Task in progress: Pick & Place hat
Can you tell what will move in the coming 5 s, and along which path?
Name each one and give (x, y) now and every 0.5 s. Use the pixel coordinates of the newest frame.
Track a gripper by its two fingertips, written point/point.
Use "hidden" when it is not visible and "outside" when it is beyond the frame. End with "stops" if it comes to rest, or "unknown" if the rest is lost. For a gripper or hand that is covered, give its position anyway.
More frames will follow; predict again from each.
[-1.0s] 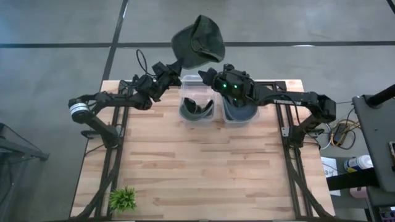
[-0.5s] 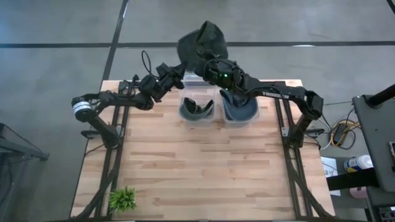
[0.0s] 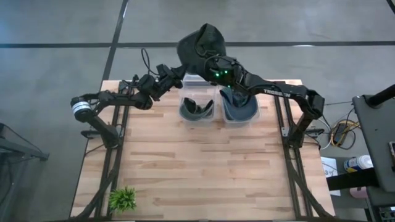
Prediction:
dark green cap: (202, 51) (199, 63) (196, 78) (195, 95) (194, 104) (193, 104) (193, 105) (193, 105) (191, 104) (185, 103) (177, 112)
folded dark green cap: (197, 109) (197, 109) (197, 109) (197, 109) (197, 109) (197, 109) (197, 109) (196, 109) (193, 109) (186, 107) (177, 116)
clear plastic bin: (197, 101) (197, 101) (197, 101) (197, 101) (197, 101) (197, 101) (197, 101) (197, 101) (194, 101) (187, 99) (176, 106)
robot's left gripper: (189, 66)/(189, 66) (193, 80)/(192, 80) (168, 94)/(165, 96) (176, 90)/(176, 92) (191, 97)/(193, 101) (187, 97)/(190, 101) (185, 91)/(188, 95) (189, 97)/(192, 101) (187, 90)/(189, 94) (182, 95)/(185, 100) (185, 100)/(188, 105)
robot's right gripper: (194, 66)/(194, 66) (197, 70)/(197, 70) (205, 103)/(205, 104) (208, 113)/(208, 113) (200, 109)/(202, 112) (205, 109)/(208, 111) (199, 112)/(201, 113) (204, 113)/(208, 116) (212, 99)/(217, 100) (200, 93)/(203, 93) (192, 102)/(194, 102)

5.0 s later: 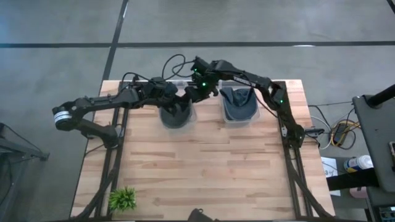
clear plastic bin: (176, 106) (176, 107) (173, 108) (175, 110) (177, 111) (178, 112) stops
robot's left gripper: (185, 100)/(188, 105) (183, 100)/(186, 104) (156, 103)/(161, 106) (158, 107)/(163, 109) (162, 98)/(167, 100) (154, 101)/(159, 103) (165, 103)/(167, 108) (143, 103)/(144, 107) (152, 128)/(148, 133) (157, 133)/(154, 137) (154, 144)/(149, 148)
robot's right gripper: (192, 102)/(194, 102) (197, 91)/(200, 90) (187, 95)/(189, 94) (184, 103)/(186, 100) (186, 108)/(187, 105) (184, 103)/(184, 99) (198, 100)/(198, 97) (221, 108)/(222, 104) (233, 117)/(232, 114) (236, 127)/(236, 124) (236, 130)/(236, 127)

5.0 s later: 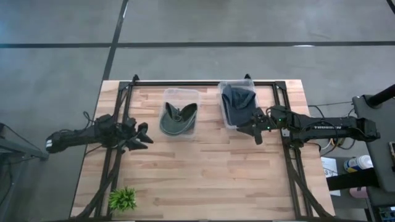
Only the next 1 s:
robot's left gripper: (154, 144)/(149, 148) (153, 145)/(149, 149) (157, 125)/(157, 131)

